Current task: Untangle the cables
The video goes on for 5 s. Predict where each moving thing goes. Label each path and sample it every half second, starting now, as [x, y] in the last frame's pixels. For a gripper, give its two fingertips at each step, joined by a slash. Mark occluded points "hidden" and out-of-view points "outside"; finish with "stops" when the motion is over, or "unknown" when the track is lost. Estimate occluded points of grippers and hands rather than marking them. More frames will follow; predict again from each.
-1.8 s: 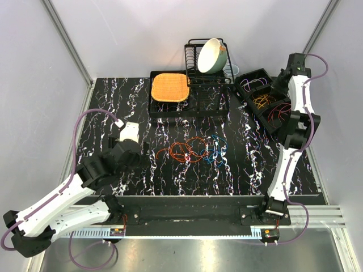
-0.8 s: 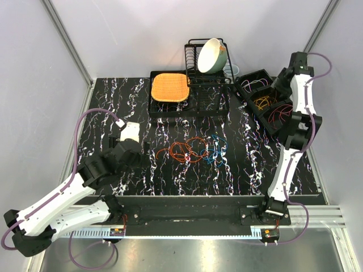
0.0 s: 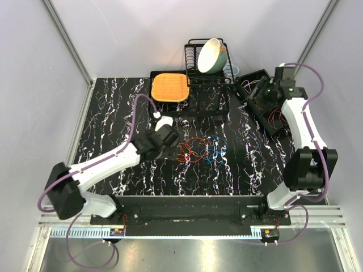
orange cable: [185, 151] [185, 151] [185, 151] [185, 151] [185, 151] [185, 151] [186, 146] [187, 141] [179, 137] [177, 151] [177, 155]
left gripper: [171, 159]/[176, 153] [178, 153]/[187, 150] [177, 154]/[186, 150] [176, 154]/[185, 149] [175, 148]/[184, 143] [173, 156]/[179, 151] [173, 139]/[178, 136] [174, 121]/[177, 119] [160, 125]/[162, 123] [153, 152]/[156, 149] [151, 162]/[156, 159]
right gripper: [251, 95]/[260, 106] [238, 110]/[249, 116] [238, 110]/[249, 116] [238, 111]/[248, 117] [238, 111]/[248, 117] [237, 112]/[248, 118] [237, 112]/[248, 118] [236, 111]/[247, 117] [227, 111]/[239, 117] [202, 130]/[214, 134] [186, 152]/[197, 155]

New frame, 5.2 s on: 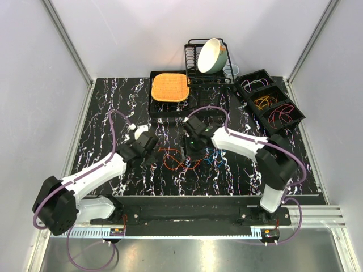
orange cable: [177, 156] [177, 156] [177, 156] [176, 155] [171, 143] [172, 149] [157, 131] [159, 116] [172, 127] [178, 108] [197, 124]
blue cable: [215, 151] [215, 151] [215, 151] [214, 151] [208, 152] [203, 151] [202, 150] [194, 149] [190, 151] stops
left gripper: [150, 165]/[156, 162] [149, 167]/[155, 163] [147, 168]/[154, 165] [147, 168]/[153, 162] [153, 160]/[148, 139] [149, 161]/[144, 139] [149, 164]/[144, 142] [149, 164]/[143, 142] [151, 162]/[146, 141] [162, 157]/[156, 135] [174, 153]/[171, 129]
right gripper: [183, 159]/[194, 161] [172, 160]/[182, 160] [175, 162]/[181, 162] [176, 158]/[179, 159] [172, 129]/[175, 131] [168, 136]/[171, 138] [151, 109]/[153, 112] [160, 93]/[161, 95] [178, 104]/[180, 106] [183, 76]/[185, 78] [195, 82]/[197, 84]

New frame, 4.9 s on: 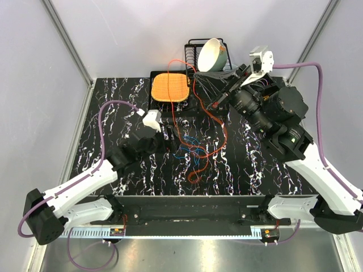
orange cable: [196, 121] [201, 136] [197, 143] [194, 150] [196, 156] [198, 161] stops
left gripper: [174, 152]/[170, 128] [175, 156]/[172, 132] [174, 159]/[172, 136] [173, 160]/[171, 137] [172, 160]/[170, 138] [172, 161]/[171, 139] [172, 161]/[170, 139] [172, 162]/[170, 140] [171, 163]/[169, 141] stops
right gripper: [195, 74]/[196, 76] [196, 108]/[197, 110] [193, 125]/[195, 127] [195, 140]/[197, 142] [200, 153]/[203, 156] [197, 149]/[205, 160] [198, 154]/[209, 159] [197, 156]/[209, 156] [197, 155]/[209, 154] [203, 153]/[210, 154] [206, 153]/[210, 154]

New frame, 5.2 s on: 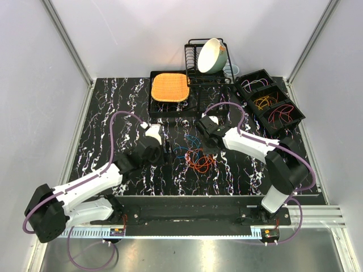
orange cable: [200, 162] [200, 162] [200, 155] [198, 103] [210, 92] [238, 80] [251, 76] [259, 73] [281, 67] [279, 59] [273, 59]
blue cable: [189, 148] [189, 148] [188, 148] [185, 131] [200, 143] stops
left gripper: [169, 164]/[168, 142] [168, 164]/[167, 142] [165, 159]/[163, 136] [144, 155]/[141, 131] [145, 157]/[143, 134] [142, 160]/[141, 137] stops
right gripper: [206, 153]/[209, 154] [206, 154]/[209, 155] [205, 142]/[208, 143] [208, 84]/[210, 86] [218, 70]/[221, 72] [245, 60]/[247, 62] [261, 58]/[263, 61] [272, 58]/[274, 59] [286, 54]/[287, 57] [284, 51]/[286, 53] [280, 50]/[281, 53]

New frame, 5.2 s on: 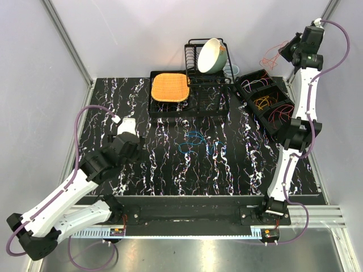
orange cable: [272, 60] [263, 72] [258, 82] [254, 85] stops
left gripper: [142, 160]/[142, 137] [142, 160]/[142, 137] [142, 160]/[142, 137] [142, 161]/[141, 137] [142, 160]/[141, 136] [152, 157]/[152, 137] [164, 153]/[165, 138] [176, 149]/[178, 140] [180, 151]/[183, 143] [181, 148]/[184, 145] [184, 140]/[186, 138]
right gripper: [278, 50]/[280, 53] [271, 62]/[273, 64] [268, 71]/[270, 74] [264, 70]/[272, 79] [267, 62]/[279, 76] [254, 79]/[267, 92] [235, 105]/[247, 115] [216, 131]/[228, 139] [209, 136]/[222, 143] [210, 135]/[222, 142] [213, 135]/[225, 143]

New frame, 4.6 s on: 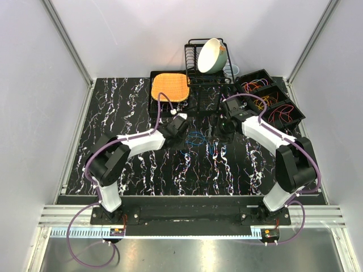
blue cable: [200, 143] [203, 140] [203, 139] [201, 139] [193, 129] [193, 136] [198, 150] [199, 152] [200, 155] stops
left gripper: [182, 147]/[184, 145] [185, 137]/[187, 135] [186, 135]/[188, 132] [185, 135]/[187, 133] [179, 130]/[181, 128] [185, 136]/[187, 134] [194, 148]/[198, 143] [194, 154]/[201, 144] [194, 161]/[204, 145] [185, 157]/[191, 140] [159, 154]/[160, 134]
right gripper: [210, 135]/[222, 142] [214, 135]/[226, 143] [212, 141]/[223, 148] [211, 146]/[217, 150] [201, 131]/[204, 133] [198, 135]/[200, 137] [203, 149]/[205, 151] [205, 148]/[209, 152] [207, 148]/[212, 153] [206, 150]/[213, 157] [198, 152]/[207, 160]

